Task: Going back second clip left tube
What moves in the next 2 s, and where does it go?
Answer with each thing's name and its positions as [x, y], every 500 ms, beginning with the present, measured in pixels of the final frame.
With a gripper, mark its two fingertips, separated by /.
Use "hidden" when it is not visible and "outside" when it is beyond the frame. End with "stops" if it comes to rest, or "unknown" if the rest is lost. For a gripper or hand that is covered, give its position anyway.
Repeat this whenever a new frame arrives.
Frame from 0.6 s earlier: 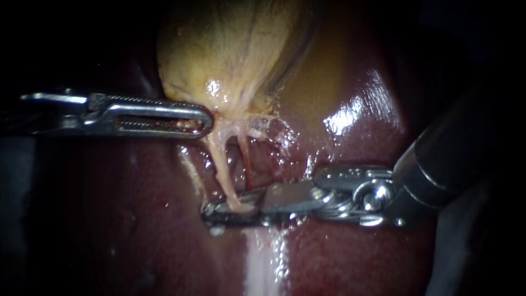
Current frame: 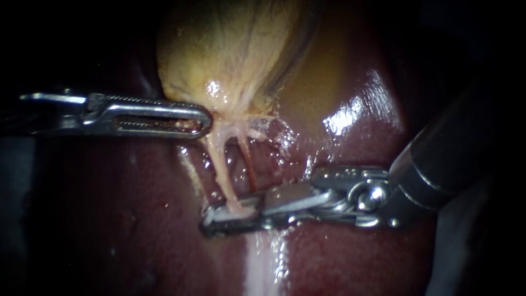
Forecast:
right gripper: [205, 215]/[202, 229] [220, 188]/[216, 227] [276, 166]/[274, 216] [314, 142]/[316, 198] [316, 141]/[318, 196]

